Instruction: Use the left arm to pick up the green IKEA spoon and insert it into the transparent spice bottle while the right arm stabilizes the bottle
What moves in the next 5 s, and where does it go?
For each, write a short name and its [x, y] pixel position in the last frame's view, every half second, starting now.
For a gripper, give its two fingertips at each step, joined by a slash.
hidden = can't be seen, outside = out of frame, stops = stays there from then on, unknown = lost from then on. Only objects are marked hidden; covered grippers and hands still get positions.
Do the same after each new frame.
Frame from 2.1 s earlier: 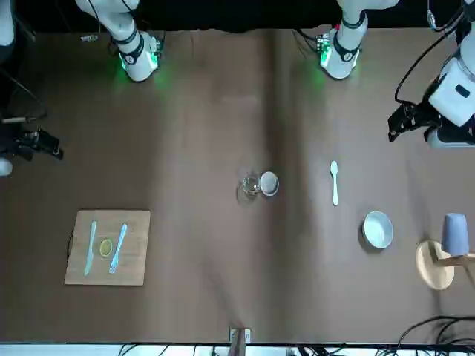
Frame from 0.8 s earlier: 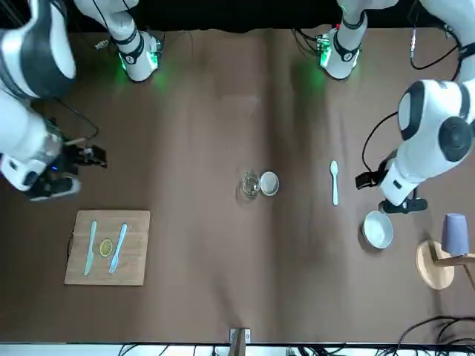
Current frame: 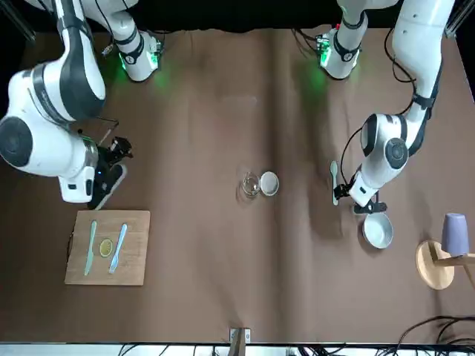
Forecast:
light green plastic spoon: [335, 182] [335, 182] [335, 182] [335, 182] [335, 184] [336, 187] [331, 187] [325, 184] [319, 179] [308, 177] [291, 179]
left gripper: [111, 188]/[128, 159] [145, 188]/[152, 157] [183, 187]/[180, 154] [211, 194]/[206, 163] [224, 193]/[219, 165] [231, 195]/[228, 167] [235, 199]/[235, 171] [240, 201]/[241, 173] [246, 202]/[247, 174] [250, 202]/[251, 175] [251, 202]/[252, 175]
right gripper: [344, 197]/[367, 196] [333, 198]/[355, 197] [329, 199]/[349, 198] [333, 199]/[338, 199] [334, 200]/[338, 200] [335, 202]/[339, 202] [331, 202]/[335, 202] [323, 199]/[327, 200] [316, 194]/[319, 196] [304, 191]/[307, 194] [286, 188]/[288, 192]

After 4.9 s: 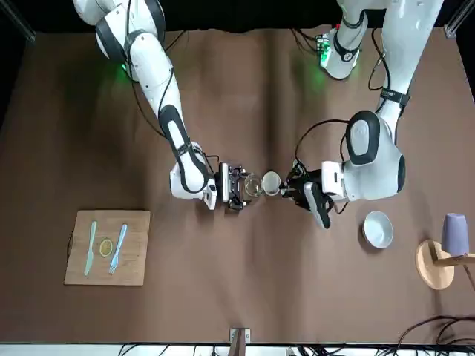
light green plastic spoon: [294, 179] [272, 184] [259, 183] [250, 181] [249, 179] [250, 179] [249, 182] [248, 185] stops
right gripper: [289, 189]/[292, 193] [264, 184]/[264, 188] [252, 180]/[251, 184] [243, 175]/[242, 180] [243, 172]/[242, 176] [247, 170]/[245, 177] [250, 167]/[247, 183] [253, 164]/[249, 189] [269, 168]/[266, 198] [290, 176]/[290, 207] [315, 181]/[325, 210]

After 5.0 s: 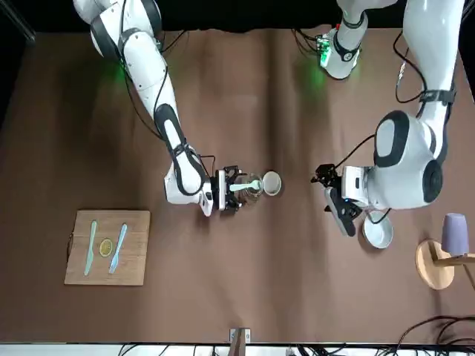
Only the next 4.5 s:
left gripper: [246, 203]/[246, 174] [237, 200]/[235, 172] [213, 205]/[210, 177] [174, 220]/[176, 191] [158, 223]/[162, 196] [144, 225]/[150, 200] [130, 227]/[139, 205] [110, 223]/[120, 204] [58, 193]/[64, 176] [39, 161]/[40, 145]
right gripper: [315, 181]/[325, 210] [353, 178]/[375, 196] [384, 151]/[413, 162] [390, 145]/[420, 155] [398, 148]/[428, 155] [406, 151]/[437, 155] [414, 154]/[445, 155] [419, 155]/[450, 154] stops

